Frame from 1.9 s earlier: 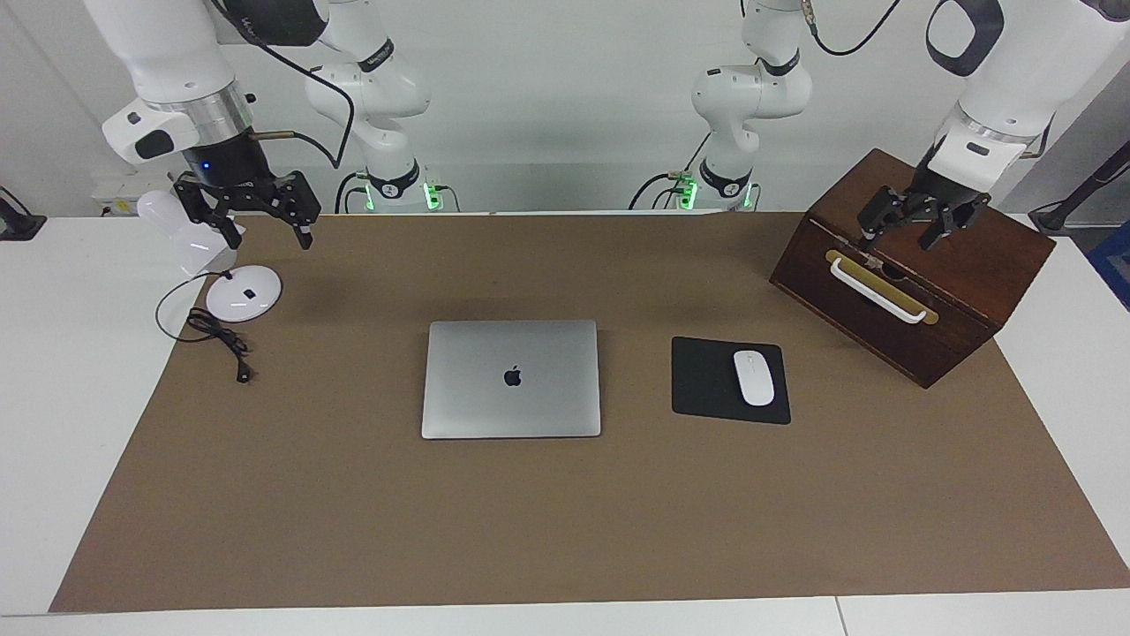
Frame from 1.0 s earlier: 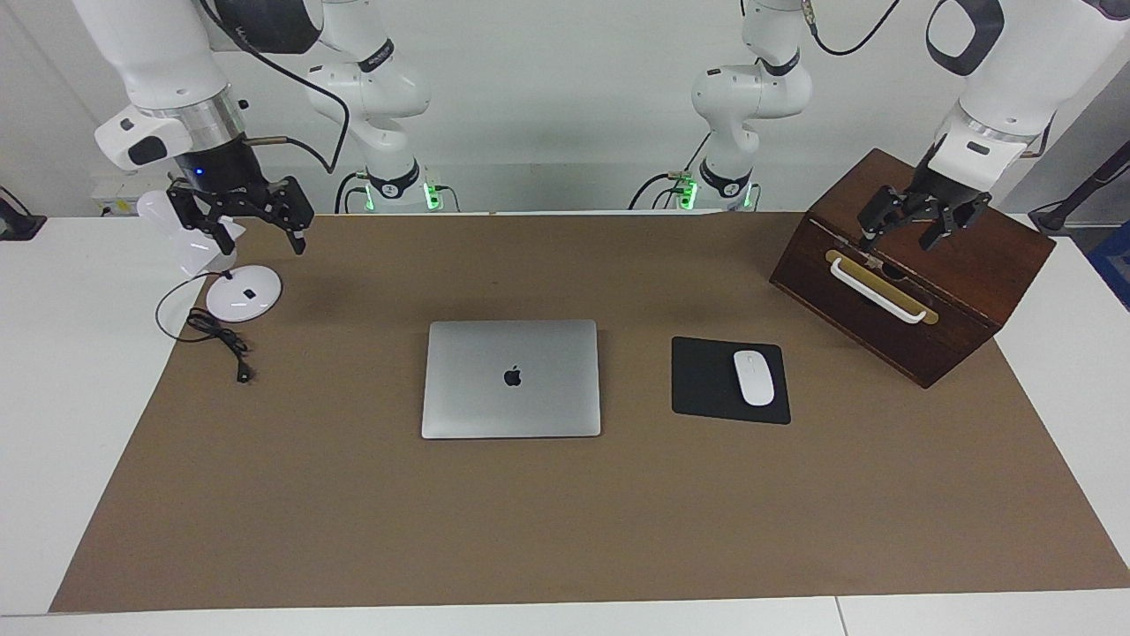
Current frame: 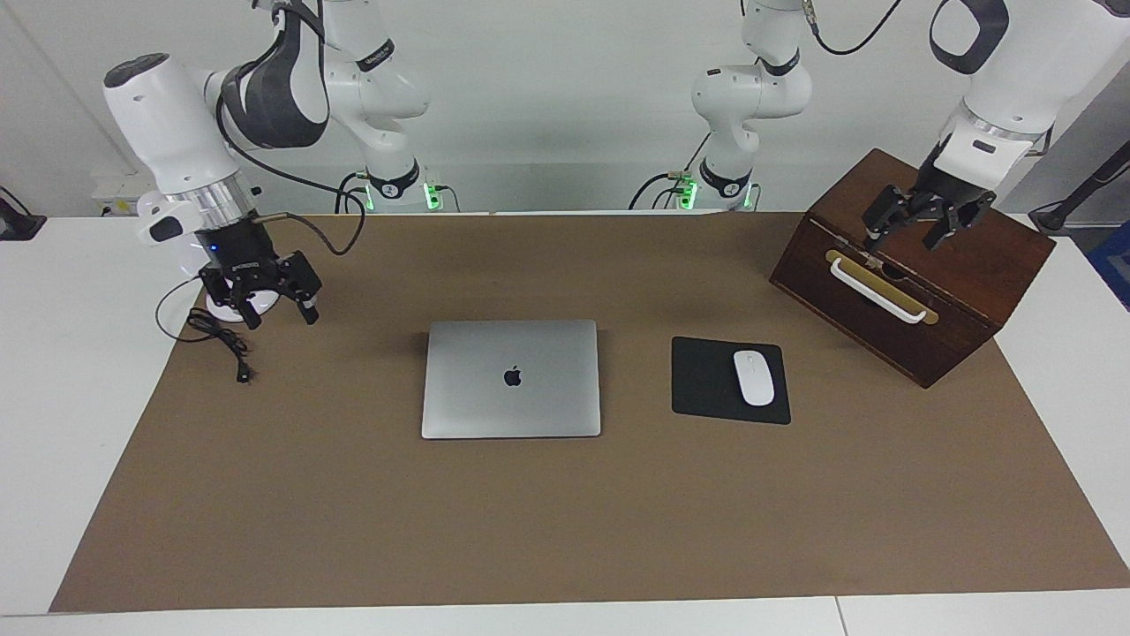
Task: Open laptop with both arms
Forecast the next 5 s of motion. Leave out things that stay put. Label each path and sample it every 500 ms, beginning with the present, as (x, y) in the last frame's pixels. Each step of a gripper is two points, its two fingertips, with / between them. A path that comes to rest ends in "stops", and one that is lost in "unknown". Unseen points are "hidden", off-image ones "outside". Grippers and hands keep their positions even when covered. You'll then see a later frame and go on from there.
robot's left gripper: (870, 246)/(925, 243) (876, 250)/(915, 247) (895, 252)/(895, 252) (890, 259)/(891, 258) (845, 280)/(846, 280) (785, 294)/(786, 294) (713, 298)/(713, 298) (666, 299)/(666, 299) (622, 305)/(622, 305) (607, 312)/(608, 312) (596, 316)/(596, 316)
robot's right gripper: (260, 326)/(312, 321) (281, 327)/(326, 321) (317, 328)/(352, 321) (392, 328)/(420, 321) (435, 314)/(451, 309) (448, 304)/(460, 302) (442, 300)/(467, 296) (437, 286)/(464, 280) (421, 276)/(451, 269) (425, 273)/(451, 268) (441, 275)/(461, 273)

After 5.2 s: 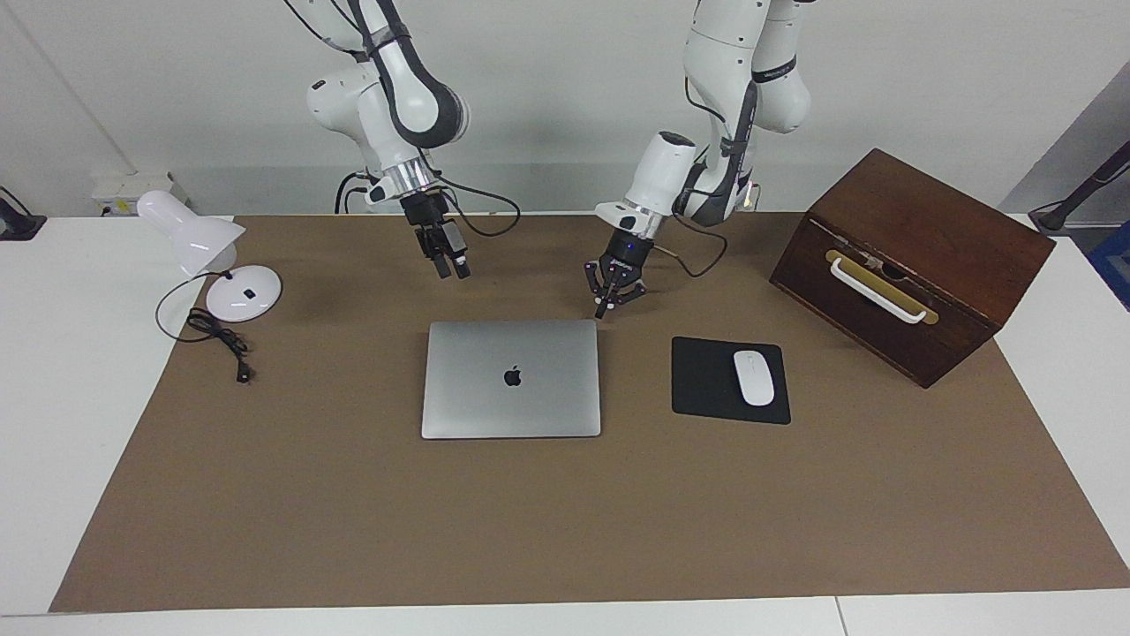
robot's left gripper: (596, 319)/(596, 319) (594, 325)/(595, 326) (589, 334)/(590, 334) (586, 340)/(587, 341) stops
robot's right gripper: (447, 277)/(464, 277) (457, 289)/(475, 292) (468, 302)/(487, 306) (476, 315)/(496, 320) (476, 320)/(495, 325) (480, 323)/(499, 327) (494, 330)/(513, 332) (509, 339)/(528, 337) (518, 346)/(536, 340) (511, 359)/(526, 350) (494, 370)/(504, 361)

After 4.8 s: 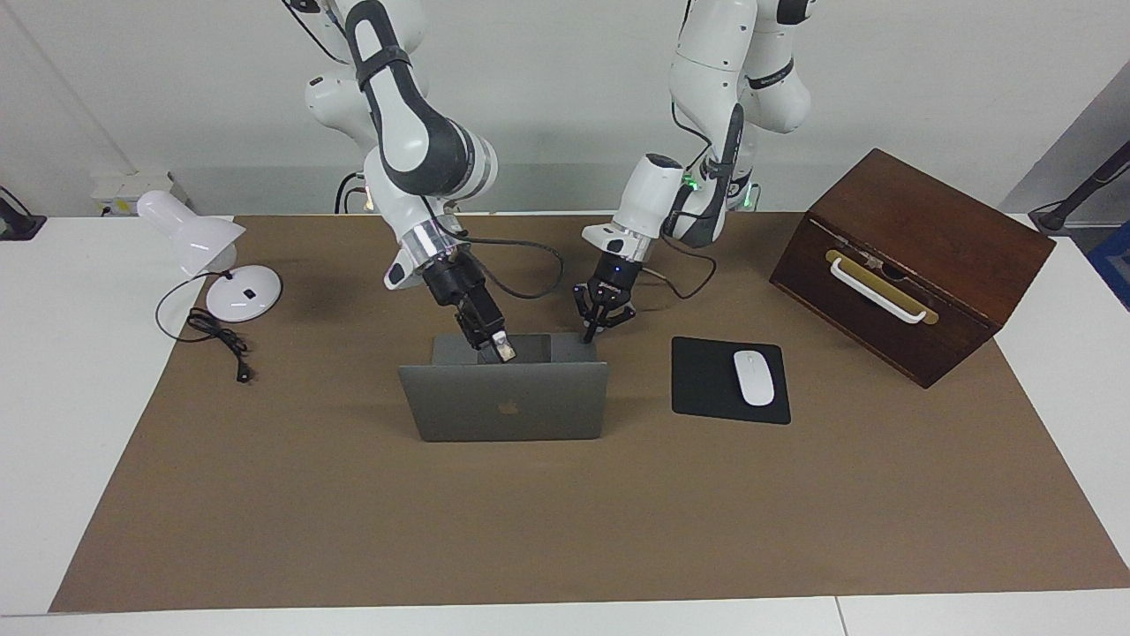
robot's right gripper: (499, 367)/(510, 358) (490, 380)/(500, 374) (483, 395)/(492, 389) (480, 397)/(490, 391) (489, 385)/(506, 375) (476, 375)/(497, 367) (458, 359)/(484, 350) (442, 335)/(471, 315) (440, 314)/(468, 287) (433, 297)/(465, 258) (351, 321)/(390, 275)

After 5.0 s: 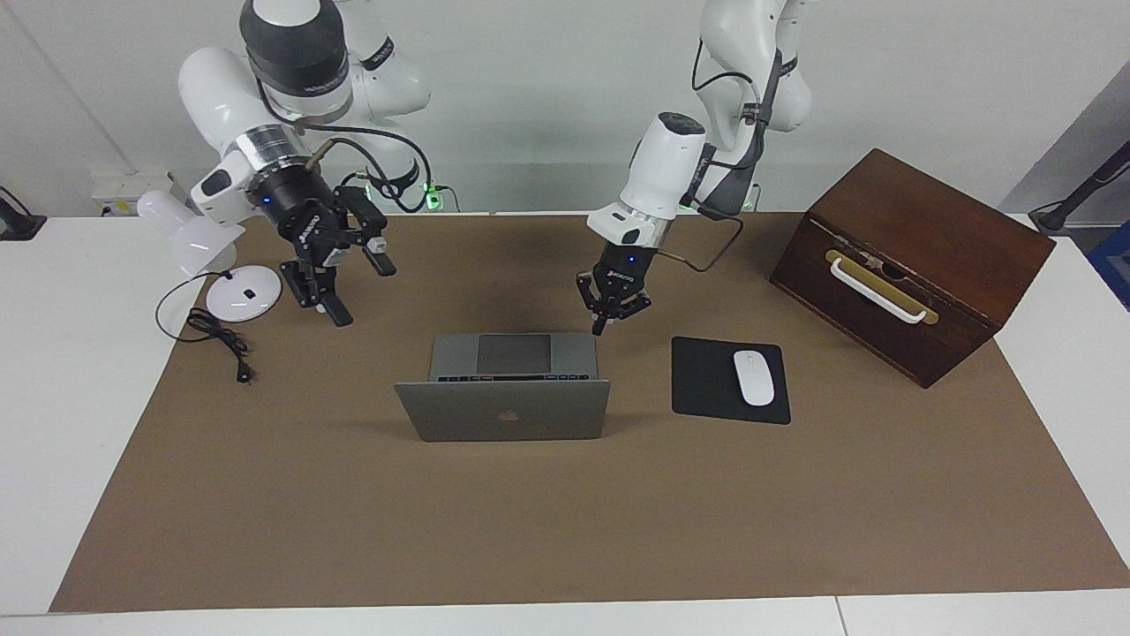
robot's left gripper: (595, 334)/(596, 334) (609, 326)/(610, 326) (649, 304)/(650, 304) (684, 279)/(685, 279) (709, 261)/(733, 265) (742, 245)/(798, 252) (799, 234)/(854, 235) (854, 231)/(905, 227) (871, 221)/(925, 217) (877, 219)/(932, 214) (864, 231)/(917, 226)
robot's right gripper: (345, 322)/(385, 276) (257, 316)/(297, 268) (177, 280)/(224, 237) (158, 227)/(210, 198) (190, 207)/(251, 194) (192, 202)/(259, 201) (215, 219)/(278, 220) (237, 236)/(298, 237) (261, 237)/(323, 236) stops

